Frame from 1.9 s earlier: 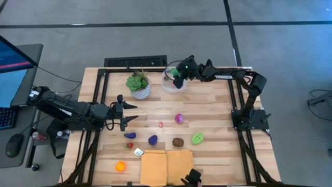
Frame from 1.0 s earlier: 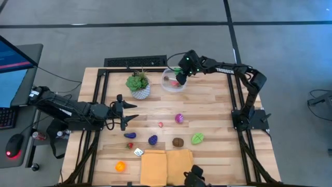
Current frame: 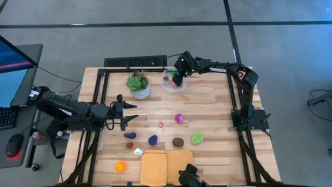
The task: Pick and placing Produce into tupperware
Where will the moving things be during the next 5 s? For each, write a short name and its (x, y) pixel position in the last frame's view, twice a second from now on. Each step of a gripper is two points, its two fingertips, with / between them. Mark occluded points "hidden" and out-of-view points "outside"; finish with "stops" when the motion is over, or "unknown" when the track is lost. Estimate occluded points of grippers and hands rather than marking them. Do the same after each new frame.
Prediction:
robot's right gripper: (173, 78)/(176, 73) (172, 78)/(175, 73) (172, 78)/(176, 73) (174, 80)/(177, 75) (173, 80)/(176, 75) (173, 81)/(176, 75) (173, 81)/(177, 75) (173, 81)/(177, 75) (174, 80)/(178, 74) (176, 84)/(179, 77) (177, 85)/(180, 78)

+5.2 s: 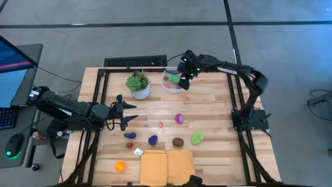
robot's left gripper: (137, 107)/(139, 115) (137, 106)/(139, 114) (138, 108)/(139, 116) (135, 120)/(135, 127) (134, 122)/(133, 129) (134, 124)/(134, 132) (133, 129)/(132, 137) stops
robot's right gripper: (178, 84)/(181, 77) (186, 88)/(189, 80) (191, 100)/(193, 92) (190, 112)/(190, 102) (190, 119)/(188, 109) (192, 118)/(190, 108) stops

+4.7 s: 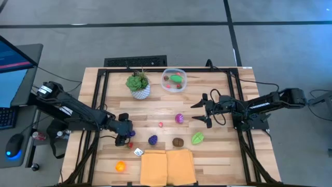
purple toy eggplant: (130, 134) (130, 133) (131, 132) (132, 132) (136, 130) (144, 124) (151, 119) (158, 113) (167, 102) (174, 89) (177, 78)
robot's left gripper: (132, 130)/(131, 137) (131, 129)/(130, 137) (132, 130)/(131, 136) (132, 131)/(131, 135) (138, 129)/(138, 134) (148, 123)/(147, 128) (155, 117)/(154, 122) (159, 109)/(159, 114) (169, 101)/(170, 106) (179, 84)/(180, 89) (183, 72)/(184, 76)

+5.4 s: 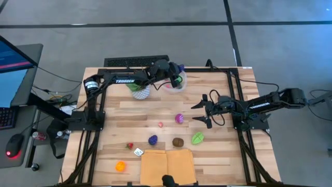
purple toy eggplant: (179, 69) (181, 69) (182, 69) (182, 71) (180, 76) (179, 78) hidden hidden hidden (178, 84) (178, 84)
robot's left gripper: (180, 66)/(182, 71) (181, 65)/(183, 69) (186, 66)/(188, 70) (181, 71)/(183, 75) (180, 77)/(181, 80) (180, 77)/(182, 81) (185, 78)/(186, 82) (184, 90)/(183, 95) (179, 106)/(177, 111) (173, 118)/(170, 122) (164, 127)/(161, 132)

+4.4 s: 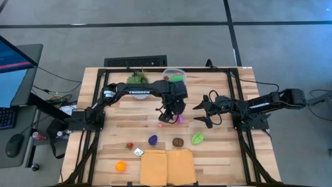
robot's left gripper: (175, 116)/(173, 120) (166, 126)/(163, 131) (162, 125)/(159, 131) (164, 118)/(162, 125) (152, 119)/(152, 126) (148, 120)/(148, 126) (136, 134)/(135, 140) (132, 140)/(132, 146) stops

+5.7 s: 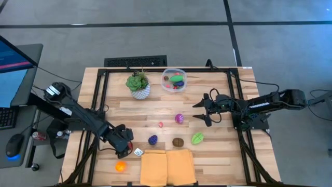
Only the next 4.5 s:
red toy strawberry: (130, 145) (130, 146) (132, 144) (133, 143) (136, 138) (145, 124) (154, 114) (161, 105) (167, 93) (173, 88)
robot's left gripper: (130, 141)/(131, 149) (130, 143)/(131, 150) (130, 142)/(131, 149) (130, 142)/(131, 147) (136, 135)/(137, 140) (145, 120)/(146, 126) (154, 111)/(156, 117) (161, 102)/(163, 108) (167, 90)/(170, 94) (171, 85)/(175, 89)

